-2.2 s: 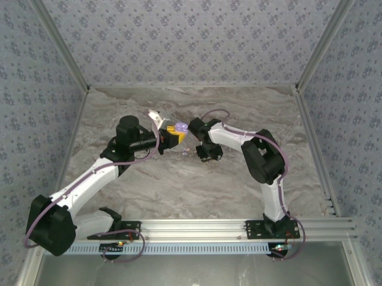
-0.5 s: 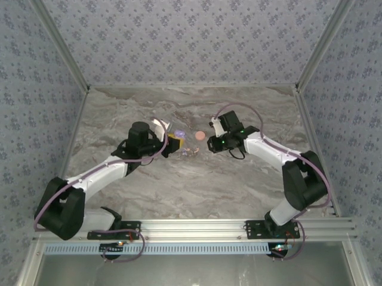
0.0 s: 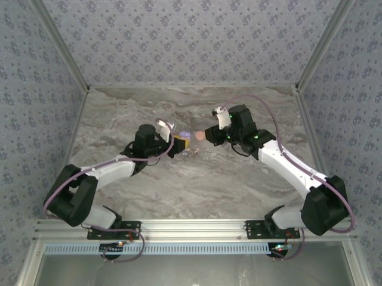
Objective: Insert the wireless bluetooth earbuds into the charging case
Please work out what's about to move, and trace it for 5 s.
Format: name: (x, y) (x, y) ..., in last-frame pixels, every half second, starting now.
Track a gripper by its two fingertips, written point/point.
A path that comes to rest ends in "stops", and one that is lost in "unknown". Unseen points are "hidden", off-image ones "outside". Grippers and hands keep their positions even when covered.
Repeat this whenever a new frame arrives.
purple charging case: (185, 136) (193, 136) (194, 136) (195, 134) (196, 131) stops
robot's left gripper: (186, 140)/(187, 141) (194, 140)/(195, 142) (196, 140)/(197, 142) (198, 138)/(199, 139) (198, 135)/(199, 136) stops
robot's right gripper: (205, 133)/(207, 132) (198, 131)/(200, 130) (196, 128)/(199, 126) (196, 126)/(198, 124) (196, 126)/(198, 124) (196, 126)/(199, 125) (196, 126)/(199, 124) (197, 126)/(199, 124) (196, 128)/(199, 126) stops

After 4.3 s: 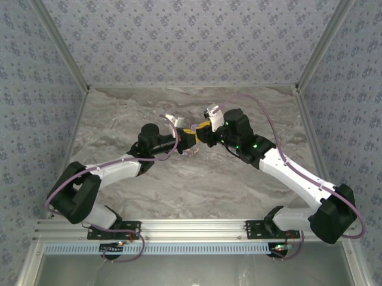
purple charging case: (196, 129) (196, 129) (196, 129) (196, 128) (196, 129) (197, 131) (197, 132) (191, 132) (180, 132) (174, 133) (173, 135)
purple earbud: hidden hidden hidden (199, 130) (199, 130) hidden hidden (193, 133) (183, 133) (177, 135) (176, 136)
robot's left gripper: (199, 134)/(200, 135) (199, 134)/(200, 135) (199, 134)/(200, 136) (198, 133)/(199, 134) (198, 133)/(199, 134) (198, 134)/(199, 136) (199, 137)/(200, 139) (191, 134)/(193, 136) (181, 136)/(183, 138) (175, 138)/(177, 140) (174, 139)/(176, 141)
robot's right gripper: (196, 129)/(200, 127) (195, 130)/(201, 127) (195, 126)/(201, 123) (207, 123)/(210, 122) (202, 131)/(205, 129) (198, 132)/(200, 131) (197, 132)/(201, 131) (215, 126)/(220, 126) (197, 141)/(203, 141) (183, 150)/(188, 149) (183, 153)/(187, 152)

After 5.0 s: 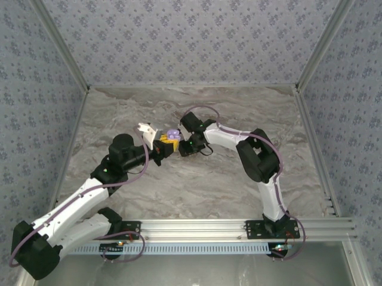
robot's right gripper: (183, 153)/(187, 152) (182, 153)/(186, 152) (186, 155)/(188, 154) (202, 152)/(203, 152) (216, 159)/(218, 158) (215, 159)/(223, 158) (214, 159)/(222, 158) stops

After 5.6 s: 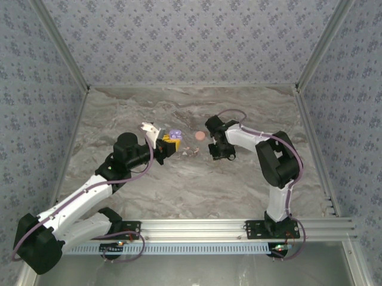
purple charging case: (175, 135) (179, 138) (186, 143) (191, 147) (195, 147) (198, 145) (200, 144) (199, 141) stops
purple earbud: (178, 136) (182, 139) (188, 143) (194, 148) (197, 148) (200, 146) (202, 145) (202, 143) (201, 142) (201, 141) hidden
robot's left gripper: (176, 139)/(178, 141) (179, 142)/(181, 143) (186, 147)/(188, 148) (191, 152)/(193, 153) (195, 152)/(197, 153) (198, 150)/(200, 152) (201, 148)/(203, 149) (201, 144)/(203, 146) stops
robot's right gripper: (217, 158)/(222, 157) (219, 157)/(223, 157) (216, 153)/(220, 154) (212, 148)/(215, 149) (209, 140)/(212, 140) (204, 137)/(207, 137) (202, 134)/(205, 134) stops

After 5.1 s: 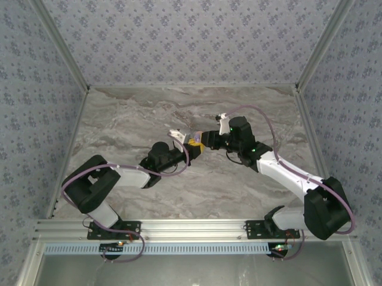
purple charging case: (198, 139) (198, 139) (201, 140) (206, 141) (208, 143) (208, 145) (201, 137) (189, 121) stops
purple earbud: hidden (198, 140) (199, 141) (203, 142) (205, 143) hidden hidden hidden hidden hidden hidden
robot's left gripper: (201, 142)/(202, 144) (200, 143)/(202, 144) (201, 144)/(203, 145) (207, 144)/(208, 146) (209, 147)/(210, 149) (209, 147)/(210, 149) (205, 143)/(206, 145) (187, 122)/(189, 122) (187, 122)/(189, 122) (187, 122)/(190, 122) (179, 120)/(190, 117)
robot's right gripper: (200, 136)/(204, 135) (200, 138)/(207, 137) (213, 132)/(220, 132) (216, 136)/(219, 136) (212, 137)/(214, 136) (210, 136)/(211, 135) (211, 137)/(213, 136) (225, 137)/(228, 137) (226, 140)/(230, 140) stops

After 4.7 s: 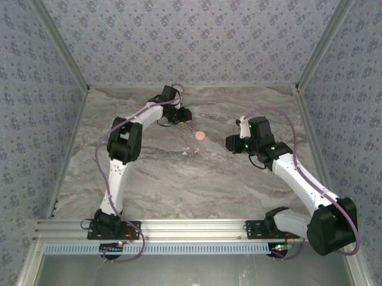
robot's left gripper: (185, 121)/(190, 119) (174, 120)/(186, 118) (174, 129)/(184, 126) (186, 132)/(190, 130) (192, 132)/(194, 132) (193, 136)/(194, 136) (193, 141)/(195, 140) (187, 140)/(189, 140) (191, 134)/(192, 134) (195, 136)/(196, 135) (194, 140)/(195, 140)
robot's right gripper: (226, 141)/(230, 141) (223, 145)/(230, 144) (212, 139)/(219, 139) (208, 136)/(211, 137) (206, 136)/(208, 137) (205, 134)/(207, 134) (206, 133)/(208, 133) (211, 135)/(214, 135) (209, 144)/(210, 144) (207, 141)/(209, 141) (208, 139)/(210, 139)

